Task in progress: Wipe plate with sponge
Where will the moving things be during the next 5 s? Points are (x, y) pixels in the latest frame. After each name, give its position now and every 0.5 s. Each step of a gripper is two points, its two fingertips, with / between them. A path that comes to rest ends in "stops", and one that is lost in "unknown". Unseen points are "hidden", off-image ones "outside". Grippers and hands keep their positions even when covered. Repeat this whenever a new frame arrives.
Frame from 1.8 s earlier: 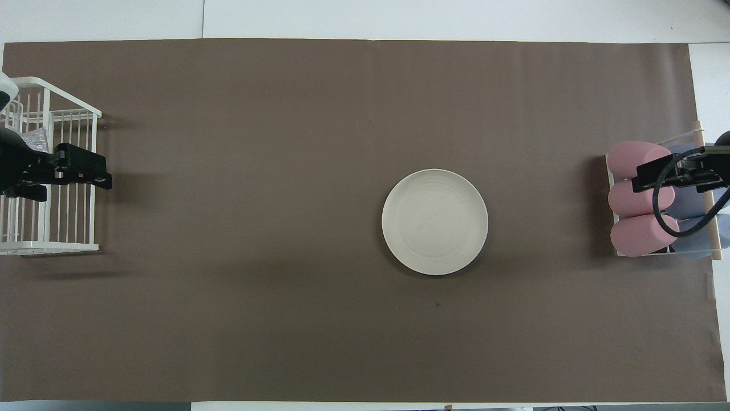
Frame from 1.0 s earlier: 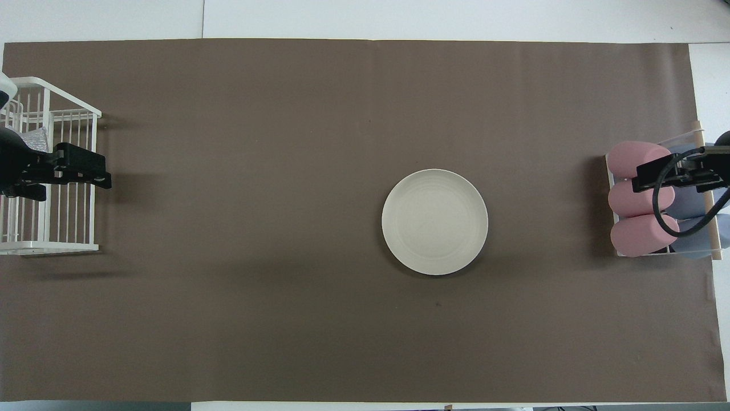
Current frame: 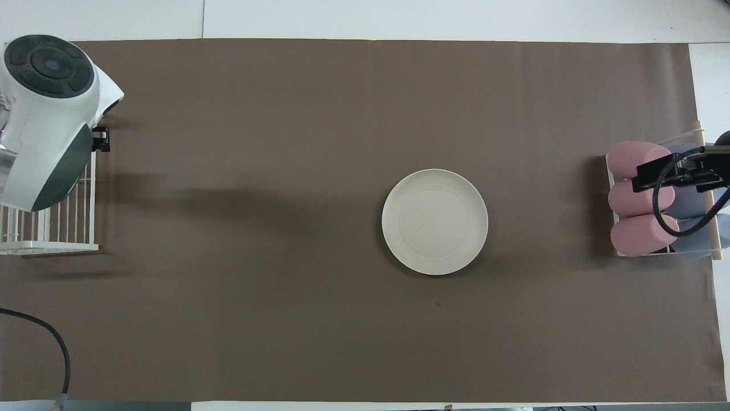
silver mesh sponge: hidden hidden hidden hidden hidden hidden (87, 158) (170, 159) (225, 183) (267, 200) (293, 218)
robot's left gripper: (81, 149)/(15, 145) (72, 144)/(12, 139) (65, 144)/(5, 140) (50, 147)/(17, 145) (37, 143)/(33, 143) (37, 140)/(33, 140) (125, 145)/(122, 146) (167, 138)/(165, 140) (219, 165)/(218, 167) (267, 185)/(267, 188) (290, 203)/(290, 205)
robot's right gripper: (697, 184)/(636, 184) (697, 186)/(637, 187) (699, 191)/(638, 190) (711, 194)/(649, 181) (674, 202)/(621, 166) (585, 234)/(558, 175) (511, 261)/(492, 199) (471, 269)/(451, 207) (428, 237)/(423, 174) (380, 234)/(374, 173) (334, 226)/(334, 167)

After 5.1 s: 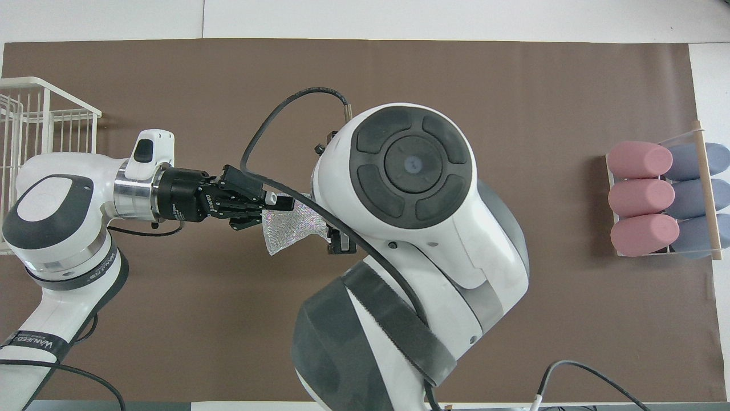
silver mesh sponge: (298, 221) (303, 223) (303, 223) (302, 223) (297, 225) (294, 229) (347, 233) (391, 231) (405, 234) (407, 235) (429, 227)
robot's left gripper: (292, 204)/(292, 206) (296, 203)/(296, 205) (296, 203)/(296, 205) (296, 204)/(296, 206) (292, 201)/(292, 204) (288, 194)/(289, 221) (284, 192)/(285, 223) (260, 198)/(252, 223) (237, 209)/(215, 223) (215, 215)/(184, 222) (209, 213)/(177, 220)
robot's right gripper: (332, 228)/(331, 169) (336, 238)/(328, 182) (332, 246)/(323, 190) (327, 225)/(325, 209) (316, 215)/(316, 211) (317, 223)/(317, 220) (374, 219)/(372, 216) (419, 206)/(418, 203) (424, 225)/(422, 222) (419, 231)/(418, 228) (446, 218)/(445, 216)

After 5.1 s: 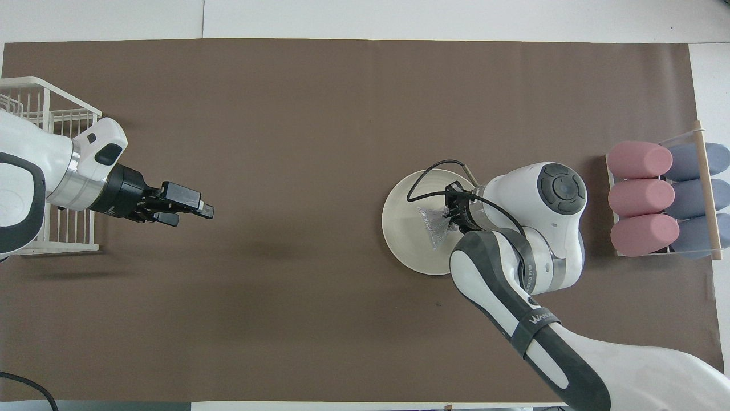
silver mesh sponge: (437, 225) (425, 230) (407, 238) (445, 224) (428, 230) (392, 237) (362, 225) (317, 223) (285, 229) stops
robot's left gripper: (209, 212)/(176, 220) (208, 206)/(175, 214) (208, 205)/(175, 214) (208, 205)/(175, 214) (208, 205)/(175, 214) (208, 205)/(175, 214) (221, 205)/(193, 215) (239, 215)/(228, 226) (244, 215)/(247, 227) (265, 225)/(265, 234) (287, 233)/(286, 235)
robot's right gripper: (449, 217)/(448, 215) (442, 221)/(441, 219) (421, 233)/(419, 231) (456, 215)/(454, 213) (425, 229)/(424, 227) (405, 231)/(404, 229) (379, 215)/(379, 212) (338, 222)/(337, 218) (313, 231)/(313, 228) stops

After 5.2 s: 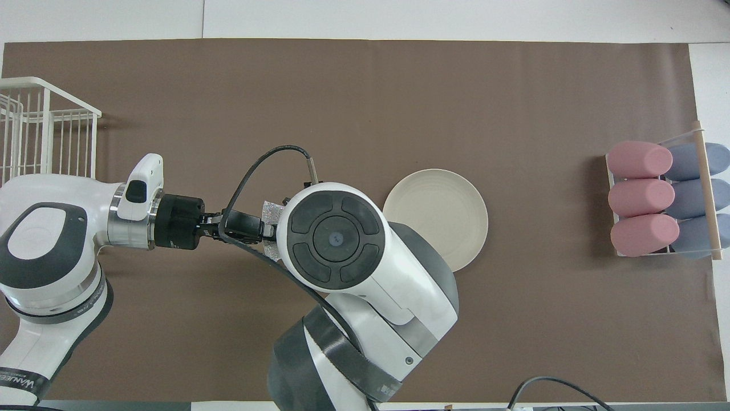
silver mesh sponge: (283, 231) (284, 228) (283, 227) (279, 231) hidden (80, 190) (35, 163) hidden hidden hidden hidden
robot's left gripper: (286, 233)/(286, 234) (284, 231)/(284, 231) (283, 226)/(281, 227) (261, 235)/(258, 235) (188, 238)/(185, 238) (123, 215)/(120, 215) (54, 169)/(50, 168) (34, 157)/(31, 156) (37, 155)/(28, 154) (60, 157)/(9, 147) (80, 153)/(18, 149)
robot's right gripper: (317, 227)/(316, 224) (329, 235)/(324, 198) (443, 216)/(411, 164) (544, 248)/(489, 213) (637, 217)/(574, 204) (673, 206)/(611, 202) (684, 194)/(622, 193) (698, 180)/(637, 179) (718, 179)/(657, 179) stops

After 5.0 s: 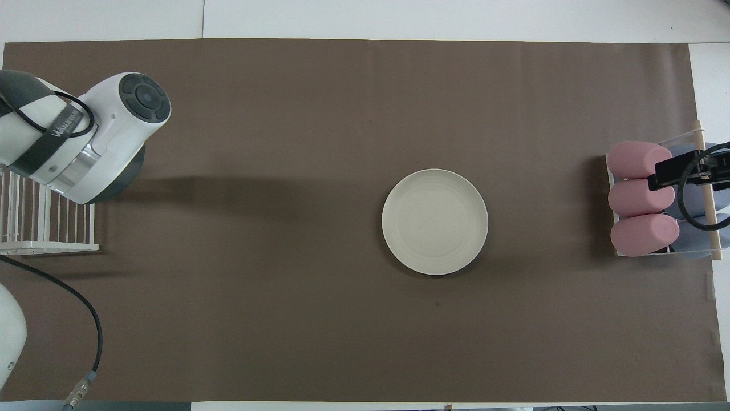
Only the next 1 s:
robot's left gripper: (80, 152)/(18, 149) (99, 145)/(38, 156) (93, 183)/(30, 197)

